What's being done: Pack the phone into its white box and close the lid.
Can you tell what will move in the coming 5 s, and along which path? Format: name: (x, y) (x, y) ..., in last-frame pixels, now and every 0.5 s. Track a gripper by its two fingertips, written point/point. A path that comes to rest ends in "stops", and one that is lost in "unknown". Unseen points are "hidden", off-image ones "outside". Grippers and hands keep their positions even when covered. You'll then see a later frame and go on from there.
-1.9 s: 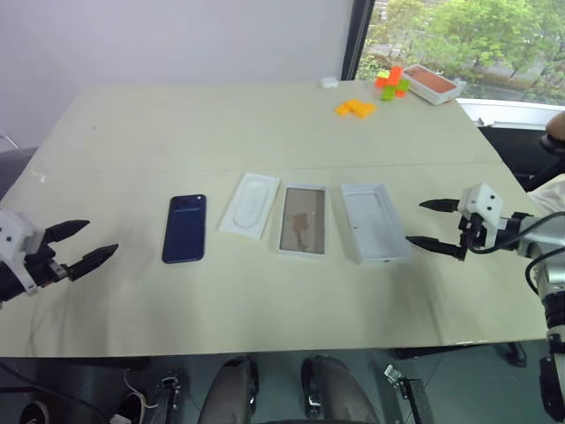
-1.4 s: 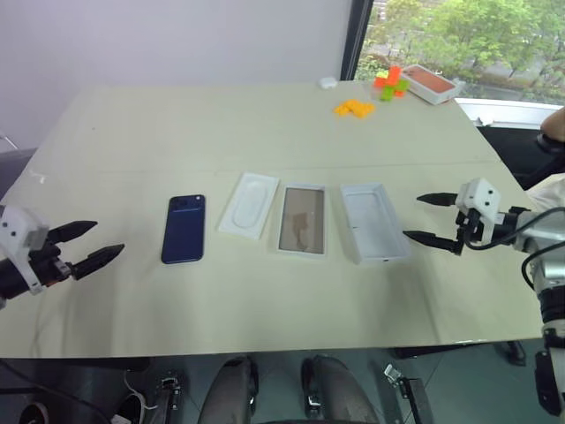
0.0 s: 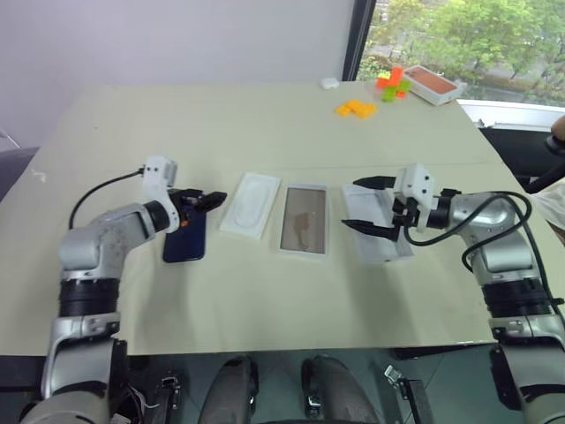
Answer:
white moulded insert tray: (250, 205) (250, 205) (256, 205) (274, 203) (293, 200) (304, 204) (307, 216) (308, 218) (308, 218) (305, 218) (298, 220)
left gripper: (204, 193)/(227, 194) (233, 203)/(248, 196) (247, 208)/(256, 202) (262, 206)/(269, 202) (276, 205)/(283, 201) (286, 210)/(292, 205) (287, 199)/(299, 195) (245, 175)/(266, 183) (215, 178)/(236, 195) (209, 174)/(232, 192) (208, 171)/(231, 190)
right gripper: (352, 182)/(341, 221) (347, 185)/(335, 224) (345, 185)/(334, 224) (349, 188)/(338, 227) (352, 191)/(342, 230) (355, 191)/(344, 230) (355, 189)/(344, 228) (329, 187)/(324, 202) (313, 201)/(311, 205) (300, 214)/(300, 217) (289, 216)/(289, 220)

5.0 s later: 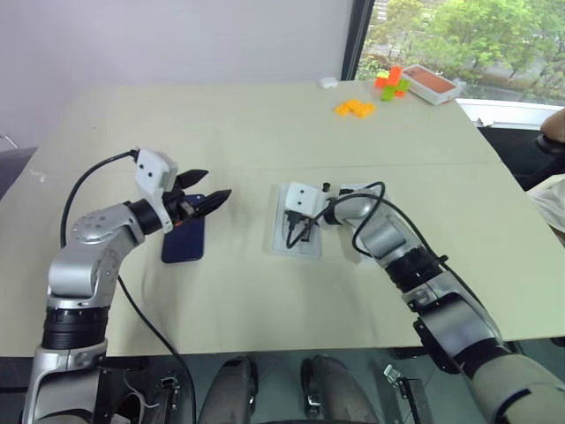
dark blue phone: (185, 228) (185, 228) (185, 228) (185, 228) (185, 228) (185, 228) (185, 228) (185, 228) (194, 227) (207, 228) (216, 229)
left gripper: (208, 171)/(231, 190) (208, 171)/(231, 191) (206, 179)/(228, 197) (187, 188)/(206, 209) (175, 192)/(195, 212) (159, 200)/(181, 213) (144, 215)/(166, 216) (157, 225)/(172, 217) (176, 228)/(190, 219) (190, 229)/(202, 221) (198, 230)/(208, 222)
right gripper: (289, 216)/(289, 220) (303, 217)/(303, 221) (293, 192)/(293, 195) (326, 175)/(318, 194) (333, 173)/(323, 196) (312, 174)/(303, 198) (263, 184)/(256, 210) (247, 196)/(244, 204) (239, 214)/(237, 216) (239, 223)/(239, 227) (240, 226)/(240, 230)

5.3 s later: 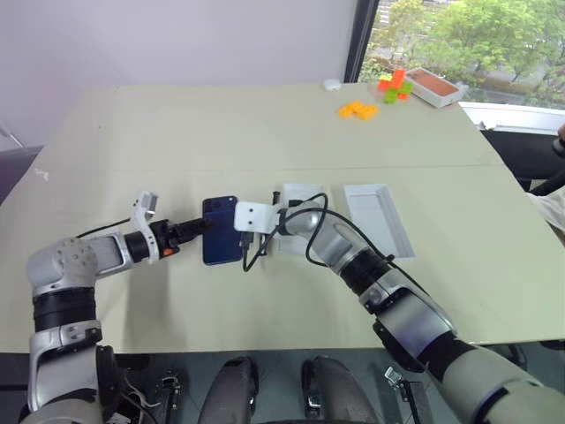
dark blue phone: (222, 230) (223, 230) (222, 227) (218, 227) (216, 230) (217, 231) (217, 226) (216, 220) (222, 214) (236, 207) (253, 200)
left gripper: (203, 231)/(212, 223) (206, 231)/(217, 224) (212, 228)/(224, 221) (217, 228)/(229, 221) (211, 233)/(224, 225) (207, 237)/(215, 232) (206, 235)/(212, 229) (205, 227)/(211, 222) (212, 220)/(218, 215) (225, 213)/(232, 209) (240, 207)/(247, 203)
right gripper: (241, 228)/(241, 231) (243, 228)/(243, 231) (242, 228)/(242, 232) (238, 229)/(238, 232) (238, 229)/(238, 232) (239, 227)/(239, 230) (250, 212)/(246, 221) (287, 208)/(280, 241) (299, 233)/(298, 267) (294, 242)/(294, 267) (283, 246)/(282, 261)

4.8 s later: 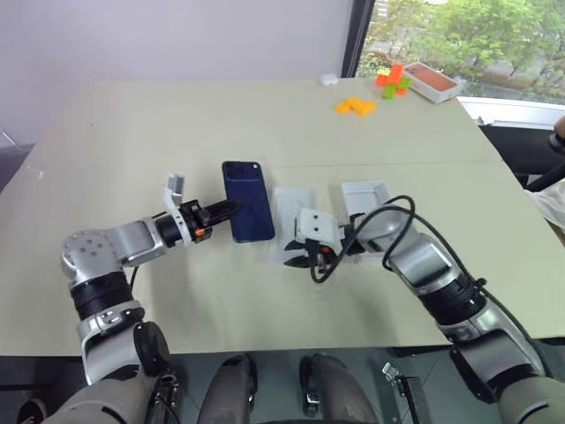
dark blue phone: (248, 201) (260, 199) (289, 207) (292, 214) (295, 221) stops
left gripper: (237, 208)/(243, 204) (246, 206)/(252, 201) (280, 213)/(286, 208) (270, 209)/(279, 205) (261, 206)/(273, 201) (224, 188)/(245, 199) (222, 178)/(239, 205) (221, 177)/(240, 208) (223, 178)/(245, 205) (225, 183)/(246, 211) (226, 187)/(246, 216)
right gripper: (284, 248)/(283, 263) (282, 242)/(280, 258) (318, 214)/(314, 241) (315, 205)/(310, 232) (312, 197)/(306, 223) (305, 183)/(295, 208) (340, 186)/(330, 203) (356, 209)/(344, 215) (350, 212)/(339, 215) (352, 217)/(340, 221) (349, 220)/(337, 224)

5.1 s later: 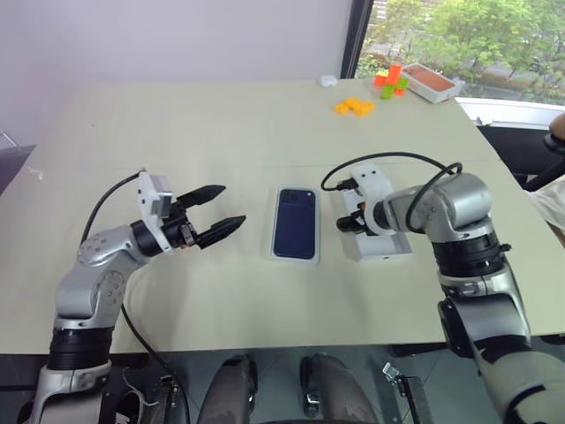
white box lid with phone picture: (375, 222) (373, 217) (339, 178) (289, 155) (276, 164) (266, 179) (254, 187) (257, 210) (256, 210) (260, 209) (275, 210)
left gripper: (226, 187)/(246, 216) (224, 185)/(245, 214) (222, 181)/(244, 208) (213, 175)/(236, 200) (207, 173)/(230, 196) (206, 175)/(229, 198) (207, 180)/(230, 203) (212, 194)/(234, 216) (228, 195)/(230, 197) (246, 197)/(248, 200) (269, 196)/(271, 199)
right gripper: (349, 220)/(336, 224) (341, 216)/(335, 219) (322, 170)/(317, 171) (282, 144)/(277, 140) (275, 150)/(270, 145) (264, 165)/(260, 160) (252, 174)/(247, 169) (256, 196)/(252, 192) (255, 196)/(250, 192) (265, 196)/(257, 181) (319, 167)/(311, 163)

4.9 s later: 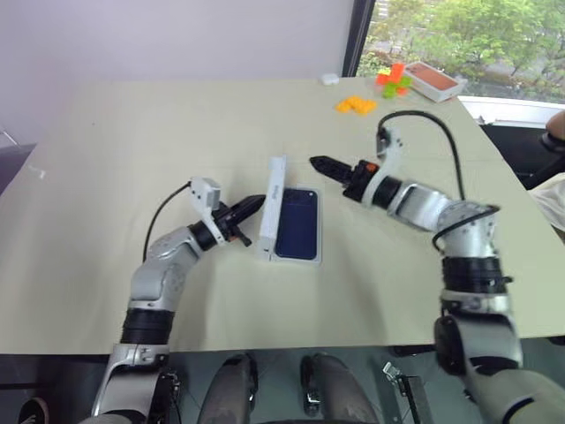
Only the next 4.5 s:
white box lid with phone picture: (273, 208) (286, 222) (286, 222) (288, 222) (294, 221) (298, 221) (301, 223) stops
left gripper: (264, 195)/(266, 198) (290, 200)/(292, 202) (249, 192)/(251, 194) (255, 220)/(256, 223) (267, 219)/(268, 222) (273, 219)/(274, 222) (275, 219)/(276, 222) (282, 178)/(282, 181) (286, 204)/(287, 207) (283, 240)/(283, 243)
right gripper: (316, 166)/(310, 159) (332, 170)/(313, 181) (320, 189)/(318, 192) (318, 205)/(317, 208) (321, 204)/(320, 207) (324, 207)/(323, 210) (327, 211)/(326, 214) (328, 178)/(327, 180) (317, 203)/(316, 206) (310, 254)/(310, 256)

